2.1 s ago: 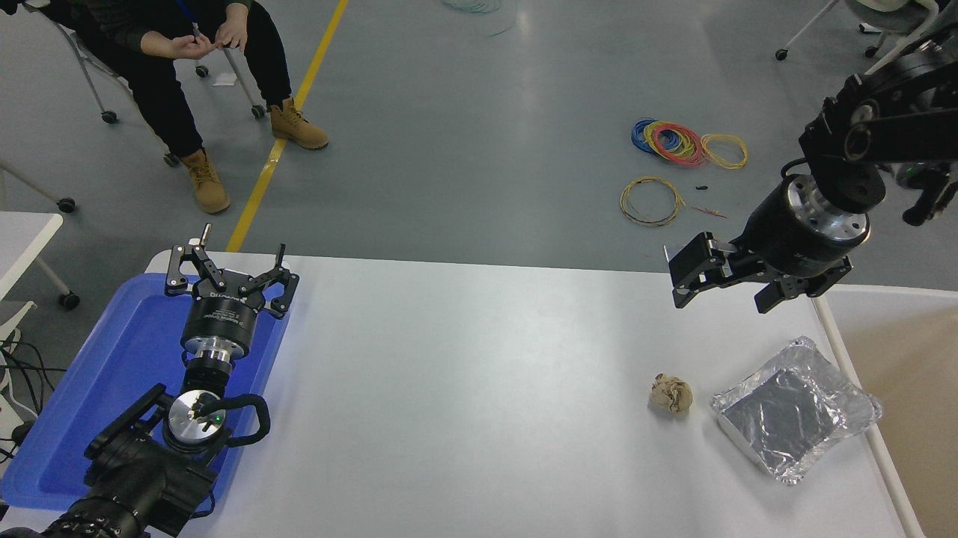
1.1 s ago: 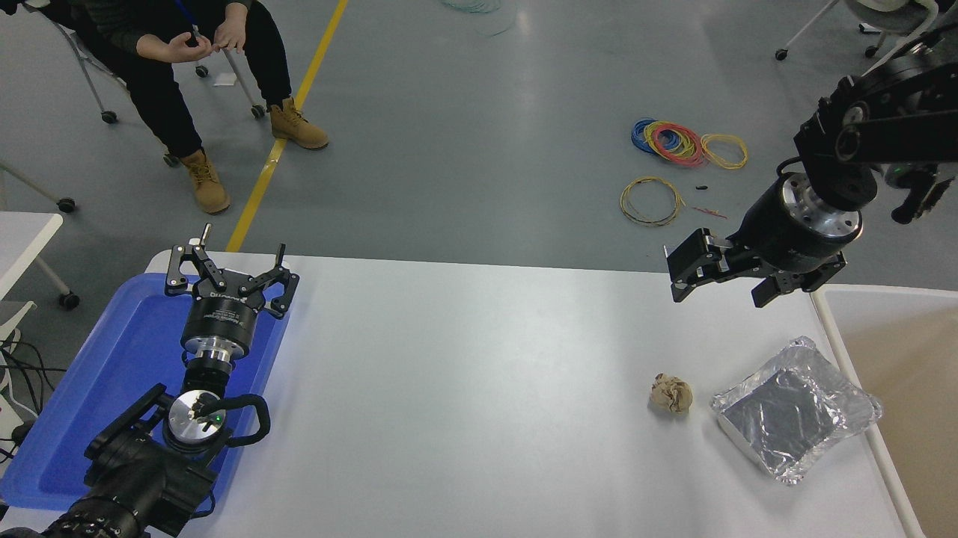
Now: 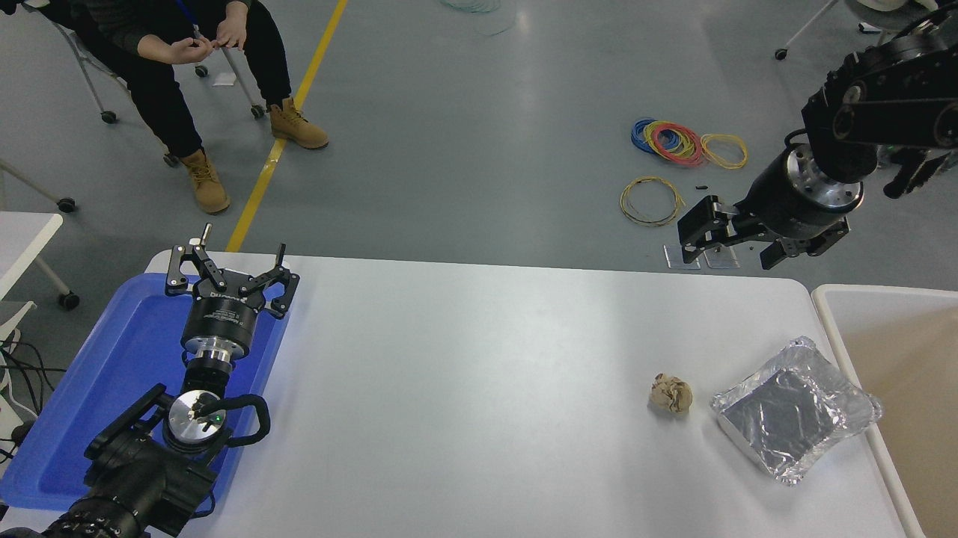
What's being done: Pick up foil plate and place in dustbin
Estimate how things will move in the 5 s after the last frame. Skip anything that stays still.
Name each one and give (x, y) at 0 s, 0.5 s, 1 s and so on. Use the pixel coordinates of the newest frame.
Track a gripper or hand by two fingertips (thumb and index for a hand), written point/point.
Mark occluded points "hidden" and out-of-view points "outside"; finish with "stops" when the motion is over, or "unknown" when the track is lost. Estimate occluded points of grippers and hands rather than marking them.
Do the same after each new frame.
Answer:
human hand on the left: (195, 39)/(214, 45) (193, 37)/(214, 45) (197, 40)/(217, 46) (196, 43)/(216, 48) (205, 45)/(220, 53) (218, 58)/(225, 70) (212, 56)/(215, 68) (192, 38)/(196, 50) (180, 28)/(184, 40) outside outside
human hand on the right: (219, 34)/(223, 45) (220, 34)/(225, 45) (217, 36)/(223, 46) (218, 37)/(224, 47) (219, 39)/(225, 50) (224, 57)/(234, 71) (211, 65)/(220, 79) (191, 47)/(199, 59) (183, 30)/(192, 42) outside outside
robot's right gripper: (694, 252)/(767, 259) (737, 255)/(811, 262) (809, 267)/(888, 280) (862, 298)/(945, 318) (896, 338)/outside (881, 381)/outside (837, 402)/(906, 439) (838, 413)/(899, 458) (824, 418)/(877, 460) (816, 429)/(862, 459) (813, 433)/(846, 453)

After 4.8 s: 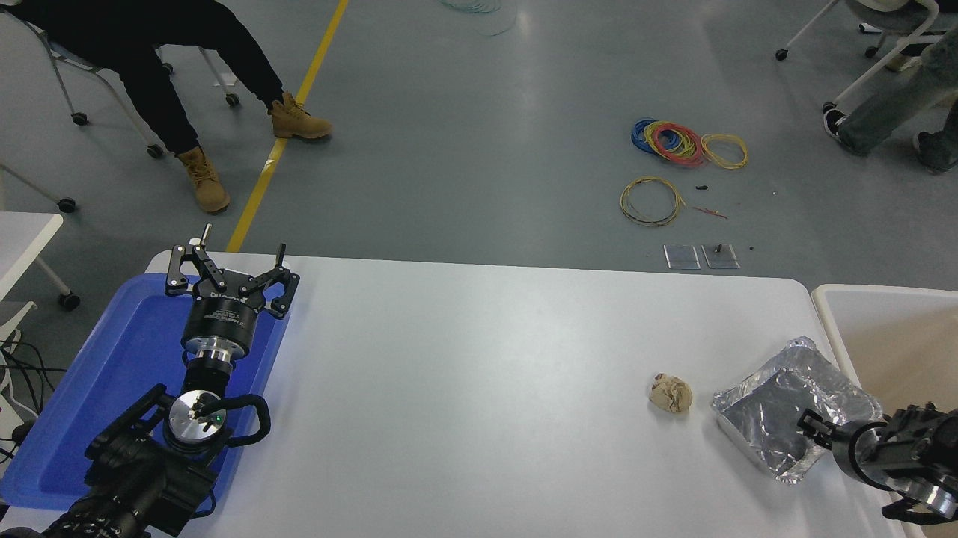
silver foil plate: (793, 409) (791, 409) (787, 415) (788, 400) (831, 365) (852, 319) (880, 265) (899, 228) (917, 233) (946, 258) (954, 316)
robot's right gripper: (812, 430)/(851, 456) (816, 437)/(831, 446) (820, 441)/(820, 441) (823, 428)/(823, 428) (869, 390)/(869, 390) (898, 340)/(898, 340) (922, 288)/(922, 288) (947, 244)/(947, 244) outside outside outside

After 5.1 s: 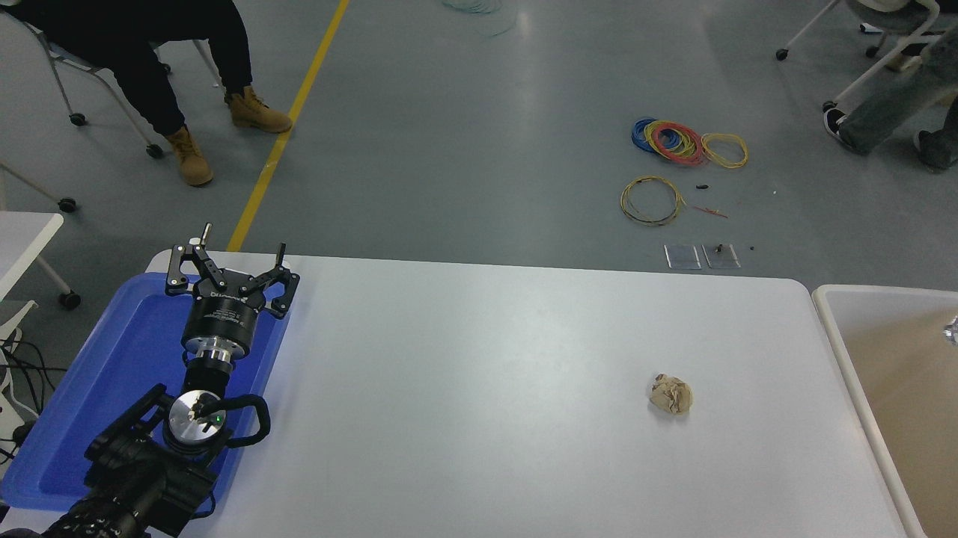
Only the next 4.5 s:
silver foil plate: (955, 329) (951, 353) (946, 371) (927, 411) (903, 457) hidden hidden hidden hidden hidden
robot's right gripper: outside outside outside outside outside outside outside (864, 137)/(935, 163) (781, 164)/(852, 184) (733, 246)/(809, 254)

